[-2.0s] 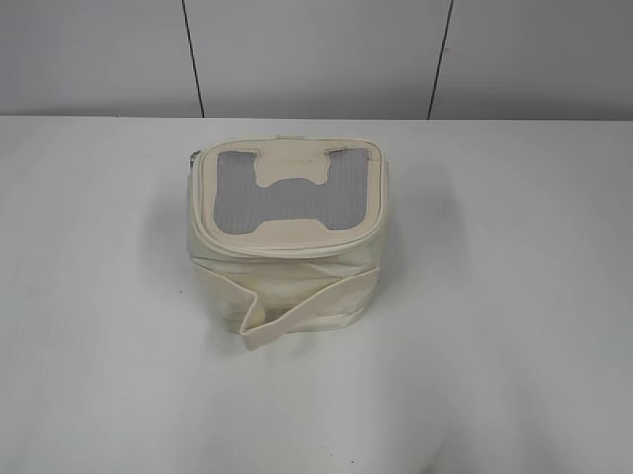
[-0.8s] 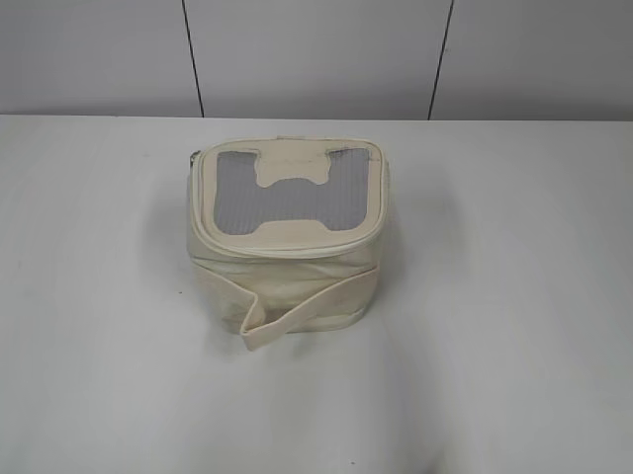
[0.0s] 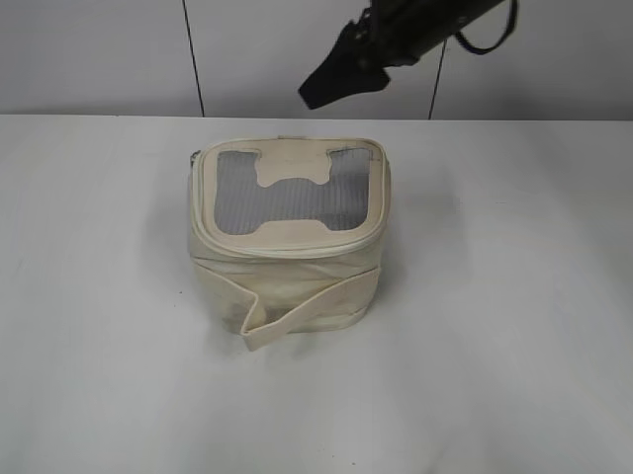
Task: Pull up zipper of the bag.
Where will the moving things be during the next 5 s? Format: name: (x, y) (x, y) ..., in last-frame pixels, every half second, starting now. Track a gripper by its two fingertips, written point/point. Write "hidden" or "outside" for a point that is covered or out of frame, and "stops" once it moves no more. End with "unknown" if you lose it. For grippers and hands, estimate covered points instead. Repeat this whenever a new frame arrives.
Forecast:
metal ring zipper pull: (194, 162) (192, 164) (185, 171) (181, 174) (180, 174) (180, 174) (182, 172) (169, 167) (158, 201) (212, 266) (275, 282)
robot's left gripper: outside outside outside (53, 109)/(73, 115) (149, 179)/(161, 207) (170, 170)/(183, 196) (188, 181)/(192, 190) (172, 189)/(172, 189) (148, 224)/(148, 224) (236, 305)/(236, 305) (300, 281)/(309, 296)
robot's right gripper: (306, 98)/(320, 82) (236, 139)/(250, 124) (235, 153)/(237, 151) (235, 154)/(237, 152) (235, 153)/(237, 152) (235, 154)/(237, 152) (235, 153)/(236, 152) (235, 154)/(237, 152) (234, 152)/(236, 151) (234, 151)/(236, 151) (238, 144)/(251, 140)

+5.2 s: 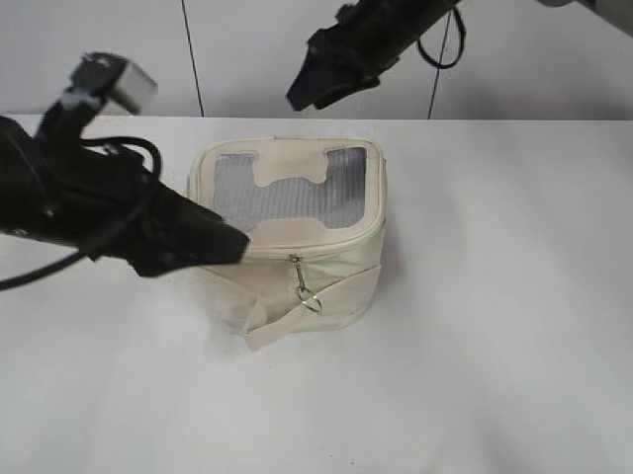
metal ring zipper pull: (306, 289) (302, 289) (298, 289) (299, 285) (300, 284) (303, 280) (305, 277) (308, 279) (313, 279) (293, 276) (289, 276)
metal ring zipper pull: hidden hidden hidden hidden hidden hidden hidden (398, 207) (385, 254) (315, 271) (301, 275)
robot's left gripper: (228, 234)/(250, 255) (266, 90)/(281, 101) (324, 132)/(333, 146) (323, 155)/(325, 157) (324, 155)/(325, 157) (323, 155)/(324, 157) (321, 153)/(322, 155) (321, 154)/(323, 155) (327, 155)/(329, 156) (358, 163)/(360, 165) (332, 135)/(347, 141)
robot's right gripper: (291, 104)/(310, 104) (421, 120)/(435, 124) (427, 152)/(451, 149) (405, 191)/(428, 185) (374, 204)/(395, 194) (358, 201)/(379, 191) (359, 190)/(359, 190) (391, 227)/(391, 227) (414, 274)/(415, 273) (279, 308)/(280, 308) (284, 322)/(329, 299)

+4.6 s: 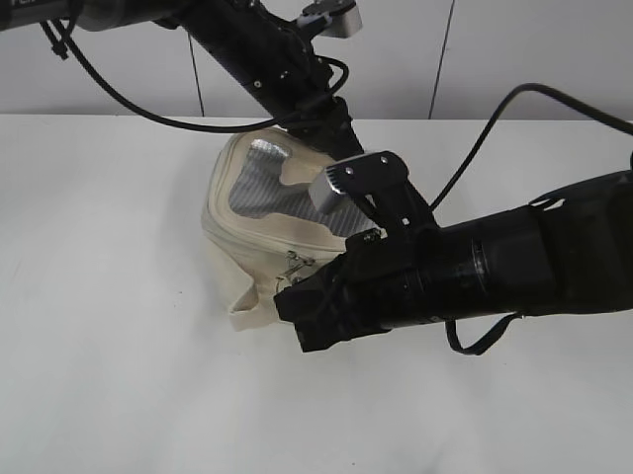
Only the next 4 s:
metal ring zipper pull: (298, 272) (302, 275) (307, 279) stops
robot's left gripper: (358, 163)/(360, 165) (316, 118)/(331, 122) (215, 94)/(231, 95) outside outside stops
robot's right gripper: (278, 307)/(278, 306) (306, 319)/(352, 297) (507, 316)/(553, 318) outside outside stops

